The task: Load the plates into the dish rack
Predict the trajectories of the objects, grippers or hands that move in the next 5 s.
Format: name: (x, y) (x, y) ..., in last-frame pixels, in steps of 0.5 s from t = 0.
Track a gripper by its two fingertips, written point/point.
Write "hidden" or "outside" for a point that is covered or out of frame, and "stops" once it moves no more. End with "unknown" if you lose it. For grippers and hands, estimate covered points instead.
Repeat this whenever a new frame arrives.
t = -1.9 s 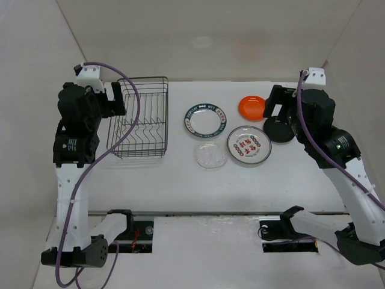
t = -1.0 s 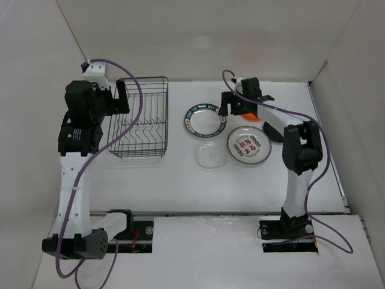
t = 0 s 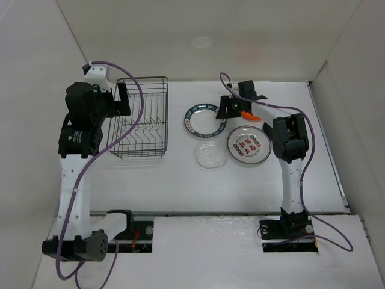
white plate with green rim: (205, 120) (202, 121) (216, 99) (199, 102) (187, 105) (170, 102) (120, 103) (111, 112) (114, 117) (118, 122) (120, 124)
robot's left gripper: (99, 97)/(127, 98) (100, 99)/(128, 100) (107, 98)/(134, 101) (145, 93)/(163, 100) (162, 100)/(170, 104) (161, 102)/(162, 102) (101, 105)/(102, 105) (96, 115)/(98, 115) (99, 119)/(100, 119) (102, 122)/(104, 122) (96, 122)/(118, 121)
robot's right gripper: (217, 118)/(225, 117) (219, 116)/(219, 116) (232, 99)/(232, 99) (221, 88)/(221, 88) (207, 93)/(207, 93) (198, 95)/(208, 89) (206, 93)/(223, 93) (205, 103)/(222, 103) (205, 105)/(222, 104) (205, 107)/(222, 105) (216, 110)/(233, 110)

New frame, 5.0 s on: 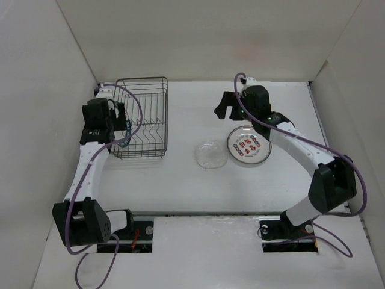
white plate with red characters: (249, 144) (249, 144) (249, 144) (249, 144) (244, 141) (243, 132) (229, 119) (208, 109) (202, 109) (161, 92) hidden
robot's left gripper: (96, 122)/(118, 121) (99, 94)/(126, 97) (113, 98)/(136, 102) (115, 99)/(138, 103) (115, 98)/(139, 103) (119, 100)/(141, 104) (146, 84)/(165, 92) (179, 100)/(190, 108) (188, 107)/(188, 108) (145, 95)/(146, 96) (111, 110)/(112, 110)
robot's right gripper: (216, 110)/(233, 110) (255, 146)/(270, 156) (257, 157)/(270, 168) (259, 157)/(267, 164) (261, 151)/(261, 151) (264, 143)/(264, 143) (249, 124)/(249, 124) (231, 109)/(231, 109) (227, 108)/(227, 108) (217, 101)/(232, 102) (218, 107)/(234, 109)

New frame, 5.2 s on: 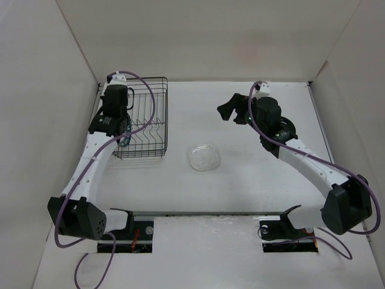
clear plate: (204, 157) (204, 157) (204, 157) (204, 157) (204, 157) (204, 157) (204, 155) (209, 121) (204, 116) (187, 111) (150, 101)
robot's left gripper: (109, 112)/(111, 112) (115, 117)/(116, 117) (116, 122)/(118, 122) (115, 126)/(122, 126) (109, 106)/(135, 107) (115, 101)/(141, 104) (117, 101)/(143, 104) (158, 102)/(176, 112) (179, 108)/(191, 118) (183, 107)/(184, 107) (128, 105)/(130, 105)
robot's right gripper: (219, 107)/(235, 109) (224, 104)/(240, 107) (226, 102)/(243, 105) (226, 103)/(242, 106) (219, 131)/(234, 132) (213, 151)/(222, 151) (217, 158)/(217, 158) (225, 122)/(225, 122) (220, 118)/(220, 118) (208, 117)/(221, 116) (209, 124)/(226, 125)

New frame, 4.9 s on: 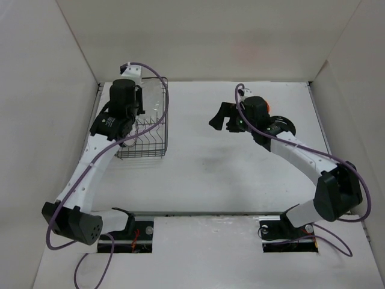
clear plate: (150, 101) hidden hidden (138, 125) (140, 127) stops
orange plate: (254, 108) (254, 108) (254, 108) (254, 108) (254, 108) (254, 108) (254, 108) (252, 107) (241, 103) (220, 94) (199, 98)
robot's left gripper: (135, 100)/(137, 100) (123, 117)/(124, 117) (125, 120)/(126, 120) (129, 123)/(130, 123) (129, 124)/(139, 124) (127, 113)/(151, 116) (133, 114)/(157, 118) (132, 113)/(156, 117) (140, 112)/(162, 118) (170, 90)/(187, 98) (183, 94)/(194, 100)
robot's right gripper: (209, 122)/(225, 123) (210, 122)/(227, 123) (211, 122)/(228, 123) (214, 122)/(231, 123) (217, 121)/(233, 122) (257, 105)/(274, 111) (258, 104)/(272, 110) (260, 106)/(269, 110) (259, 109)/(259, 109) (233, 90)/(233, 90) (212, 93)/(212, 93)

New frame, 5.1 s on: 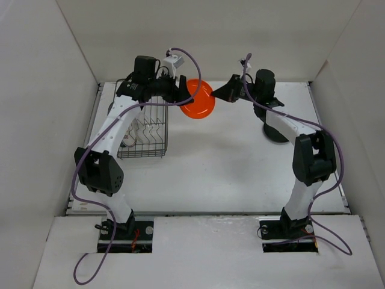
orange plate: (197, 99) (188, 101) (146, 112) (142, 120) (145, 123) (149, 127) stops
black plate: (279, 129) (279, 129) (279, 129) (279, 129) (279, 129) (279, 129) (279, 129) (279, 129) (277, 127) (272, 122) (254, 99)
robot's left gripper: (184, 94)/(193, 100) (178, 94)/(179, 95) (135, 107)/(137, 107) (133, 115)/(135, 115) (136, 118)/(139, 118) (133, 108)/(154, 110) (149, 93)/(172, 99) (154, 95)/(176, 102) (154, 95)/(175, 103) (154, 96)/(176, 103) (179, 88)/(195, 97)
robot's right gripper: (211, 93)/(211, 93) (204, 96)/(212, 95) (212, 103)/(226, 105) (216, 107)/(230, 109) (219, 105)/(233, 107) (252, 102)/(269, 107) (291, 137)/(303, 151) (289, 133)/(295, 140) (291, 136)/(291, 136) (287, 132)/(287, 132) (272, 103)/(272, 103)

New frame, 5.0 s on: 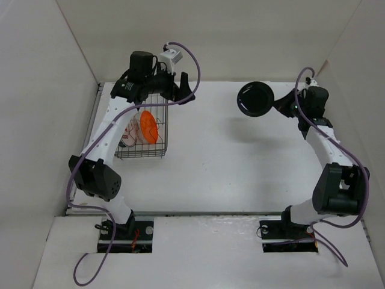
black plate: (255, 99) (219, 101) (211, 105) (207, 108) (172, 88) hidden (152, 111) (155, 120) (156, 126) stops
robot's left gripper: (179, 88)/(195, 97) (197, 91)/(208, 99) (200, 94)/(202, 95) (198, 96)/(198, 96) (156, 83)/(157, 84) (132, 95)/(134, 95) (137, 105)/(138, 105) (143, 112)/(146, 113) (136, 104)/(159, 108) (91, 92)/(123, 90) (53, 112)/(91, 105)
robot's right gripper: (272, 103)/(272, 103) (237, 100)/(237, 100) (230, 101)/(230, 101) (228, 101)/(228, 101) (218, 100)/(231, 100) (220, 103)/(234, 104) (223, 102)/(236, 104) (224, 103)/(238, 105) (227, 104)/(242, 105) (270, 94)/(295, 96) (315, 119)/(342, 121)

